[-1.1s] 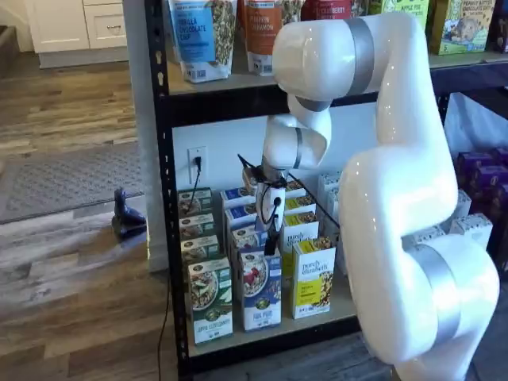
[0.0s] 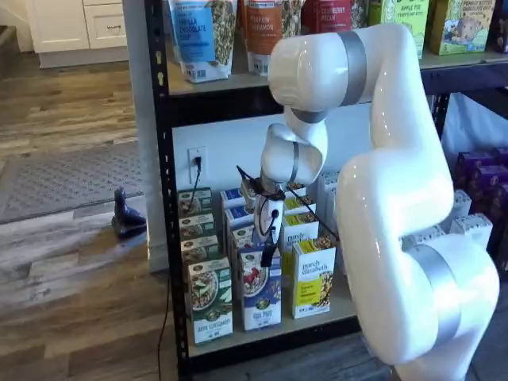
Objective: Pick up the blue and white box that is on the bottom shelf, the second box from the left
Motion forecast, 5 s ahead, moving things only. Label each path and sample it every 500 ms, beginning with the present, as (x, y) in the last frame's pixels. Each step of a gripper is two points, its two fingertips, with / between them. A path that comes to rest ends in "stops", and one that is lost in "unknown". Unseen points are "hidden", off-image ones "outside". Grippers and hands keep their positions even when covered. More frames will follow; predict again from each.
robot gripper: (265, 267)/(260, 252) (265, 267)/(260, 252) (265, 267)/(260, 252) (264, 269)/(259, 255) (264, 274)/(258, 260) (262, 271)/(257, 257) (262, 269)/(257, 257) (262, 273)/(258, 261) (262, 279)/(258, 267) (261, 280)/(258, 271) (260, 281)/(258, 272)

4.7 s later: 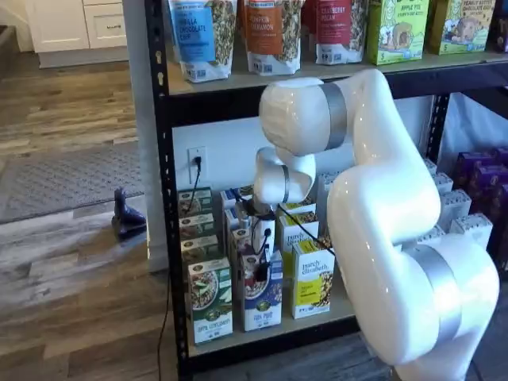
blue and white Flax Plus box: (261, 291) (261, 291) (262, 291) (262, 291) (264, 294) (266, 303) (269, 312) (270, 314) (271, 310) (273, 303) (275, 298)
robot gripper: (260, 280)/(258, 271) (260, 281)/(258, 272) (260, 282)/(258, 273) (260, 283)/(258, 274) (261, 283)/(259, 274) (264, 291)/(261, 283) (266, 300)/(264, 291) (268, 302)/(266, 293) (269, 298)/(267, 288) (271, 292)/(268, 283) (273, 287)/(270, 278)

